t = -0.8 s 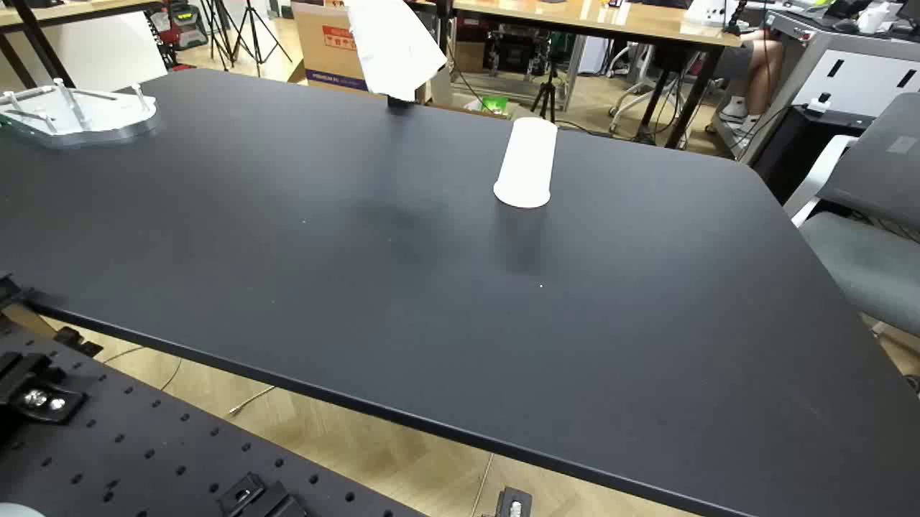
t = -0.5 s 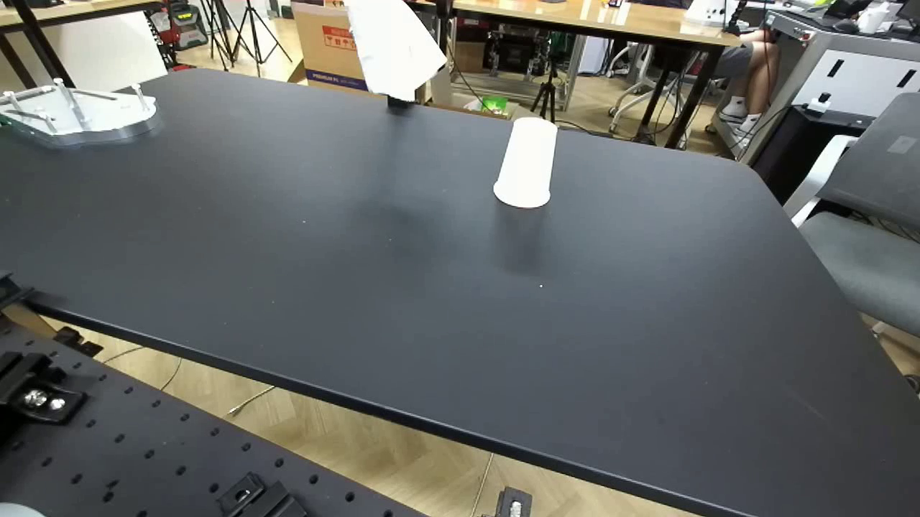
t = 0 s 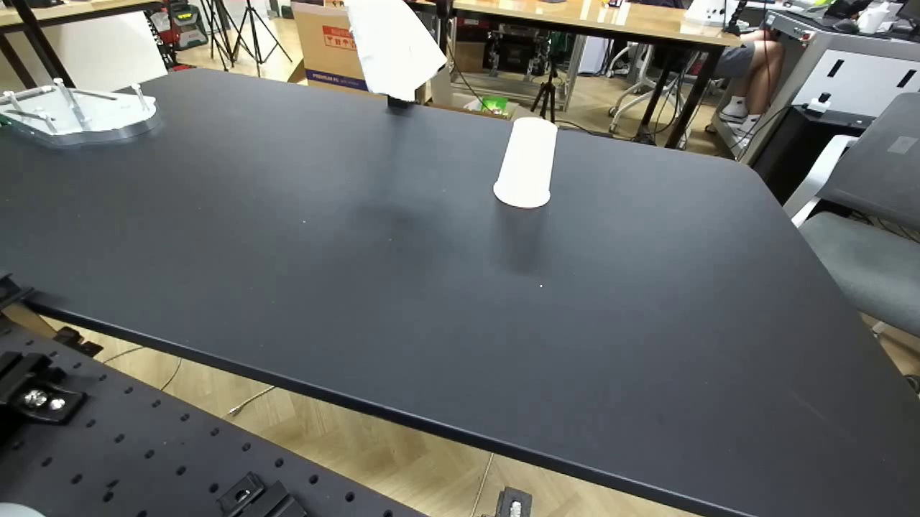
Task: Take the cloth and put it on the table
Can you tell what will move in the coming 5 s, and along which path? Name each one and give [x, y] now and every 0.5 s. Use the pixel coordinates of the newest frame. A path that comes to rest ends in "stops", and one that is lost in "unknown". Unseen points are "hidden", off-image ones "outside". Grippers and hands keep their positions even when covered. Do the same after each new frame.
white floral cloth: [392, 45] [392, 45] [392, 45] [392, 45] [392, 45] [392, 45] [392, 45] [392, 45] [373, 46] [335, 48] [298, 50]

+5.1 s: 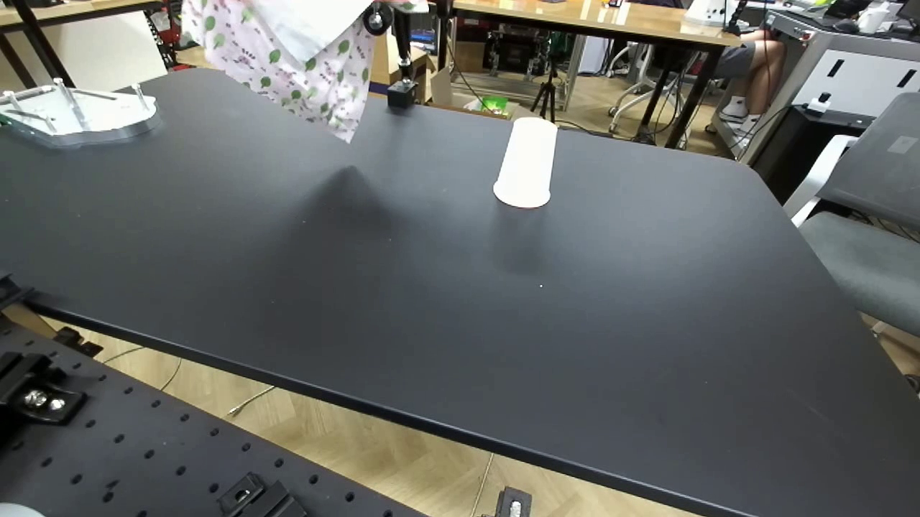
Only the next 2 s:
white floral cloth: [293, 50] [247, 91] [225, 126] [239, 148] [239, 148]

